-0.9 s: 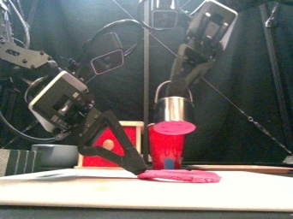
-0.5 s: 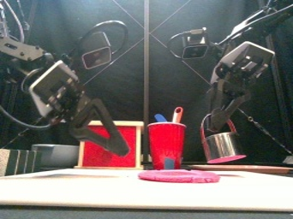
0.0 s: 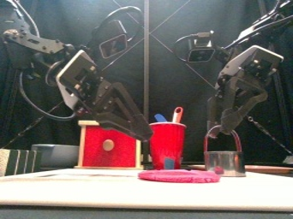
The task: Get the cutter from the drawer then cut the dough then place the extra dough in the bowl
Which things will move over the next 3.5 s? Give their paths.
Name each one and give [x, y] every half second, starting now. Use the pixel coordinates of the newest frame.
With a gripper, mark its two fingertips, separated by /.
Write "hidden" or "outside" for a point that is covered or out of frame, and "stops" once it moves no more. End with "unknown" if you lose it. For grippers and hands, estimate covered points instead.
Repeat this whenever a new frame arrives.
pink dough ring: [179, 176] [179, 176] [179, 176] [170, 168] [119, 86] hidden hidden hidden
left gripper: [146, 140]/[151, 136] [159, 173]/[156, 170] [160, 174]/[157, 171] [152, 156]/[150, 154] [115, 72]/[118, 70] [96, 95]/[101, 91] [77, 117]/[84, 113] [66, 130]/[74, 125]
right gripper: [226, 134]/[212, 137] [223, 130]/[211, 136] [222, 130]/[211, 136] [215, 125]/[205, 132] [201, 127]/[196, 128] [199, 128]/[195, 128] stops

